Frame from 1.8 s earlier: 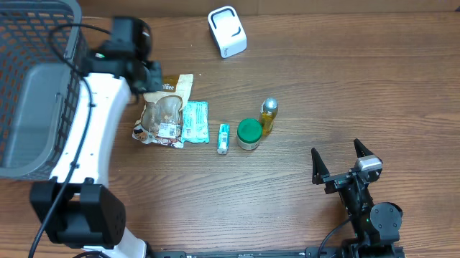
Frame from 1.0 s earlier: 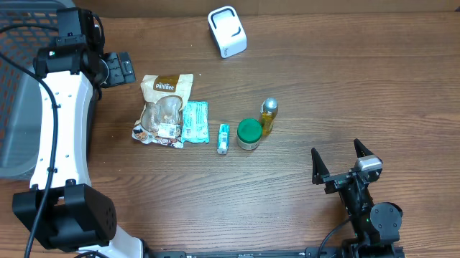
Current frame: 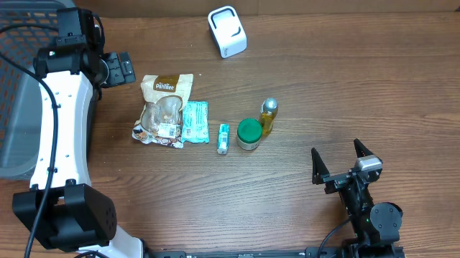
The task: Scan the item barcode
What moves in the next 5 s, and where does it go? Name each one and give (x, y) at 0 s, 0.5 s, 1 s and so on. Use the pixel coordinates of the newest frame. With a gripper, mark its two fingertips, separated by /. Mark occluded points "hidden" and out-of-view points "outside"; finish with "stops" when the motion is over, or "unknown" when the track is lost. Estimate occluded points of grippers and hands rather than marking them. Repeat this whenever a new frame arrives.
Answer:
robot's right gripper: (316, 150)/(354, 141) (316, 150)/(354, 141) (316, 150)/(354, 141) (316, 150)/(354, 141) (316, 150)/(354, 141) (316, 150)/(354, 141) (316, 150)/(354, 141) (316, 150)/(354, 141) (316, 150)/(354, 140) (325, 150)/(366, 140) (347, 148)/(396, 136)

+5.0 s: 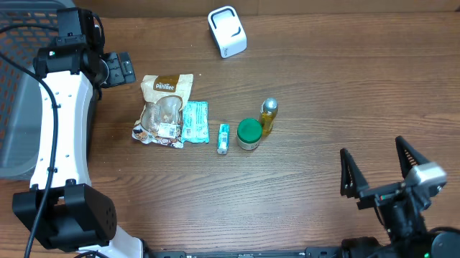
robot's right gripper: (347, 148)/(396, 136) (346, 111)/(395, 101) (322, 100)/(362, 99) (318, 99)/(357, 99) (310, 95)/(347, 96) (288, 95)/(323, 104) (262, 103)/(298, 110) (258, 103)/(293, 110) (253, 102)/(287, 109) (256, 105)/(286, 111) (257, 105)/(286, 111)

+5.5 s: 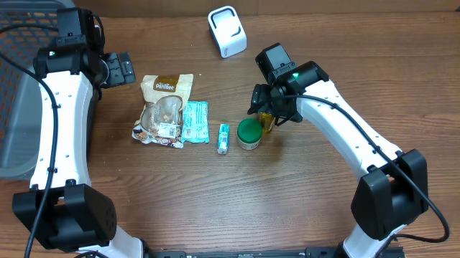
yellow bottle with silver cap: (268, 117) (268, 117) (268, 117) (268, 117) (268, 117) (283, 115) (290, 115) stops
robot's right gripper: (259, 107)/(286, 113) (259, 108)/(286, 113) (261, 108)/(285, 112) (261, 109)/(285, 114) (265, 112)/(280, 115) (283, 112)/(294, 114) (288, 110)/(305, 113) (280, 111)/(315, 116) (280, 112)/(313, 117) (286, 114)/(306, 117) (289, 114)/(302, 116)

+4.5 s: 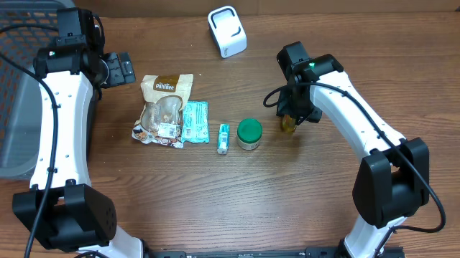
yellow bottle with silver cap: (291, 115) (291, 115) (290, 115) (290, 94) (276, 113) (262, 133) (258, 137) (258, 131) (263, 115) (267, 100) (253, 42)
robot's right gripper: (286, 114)/(306, 117) (289, 114)/(302, 116) (288, 114)/(299, 116) (292, 94)/(302, 96) (271, 110)/(277, 111) (273, 134)/(278, 135) (272, 134)/(276, 134) (271, 132)/(275, 132) (268, 128)/(274, 126) (267, 104)/(277, 103) (259, 42)/(271, 38)

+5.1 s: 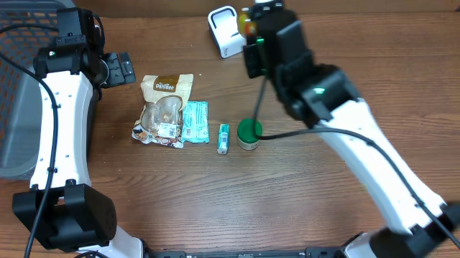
yellow bottle with silver cap: (249, 28) (229, 20) (231, 20) (232, 19) (235, 19) (249, 19) hidden (342, 84) (345, 105) (344, 108) (344, 108)
robot's right gripper: (250, 39)/(262, 34) (226, 34)/(234, 28) (229, 32)/(236, 27) (236, 31)/(243, 25) (233, 31)/(240, 25) (247, 29)/(255, 24) (313, 52)/(324, 50) (346, 83)/(356, 86) (342, 104)/(353, 106) (333, 102)/(362, 107) (334, 63)/(363, 69)

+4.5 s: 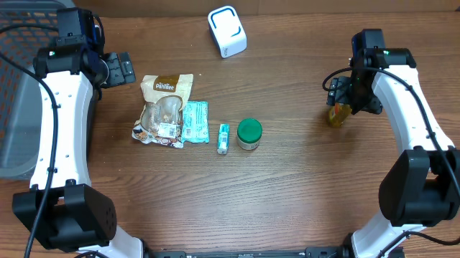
robot's right gripper: (333, 102)/(362, 107) (334, 63)/(363, 69) (289, 74)/(312, 78) (242, 97)/(273, 94) (238, 101)/(269, 97) (238, 101)/(269, 97) (240, 101)/(268, 97) (243, 106)/(271, 102) (245, 109)/(273, 106) (246, 108)/(275, 105) (249, 106)/(278, 105)

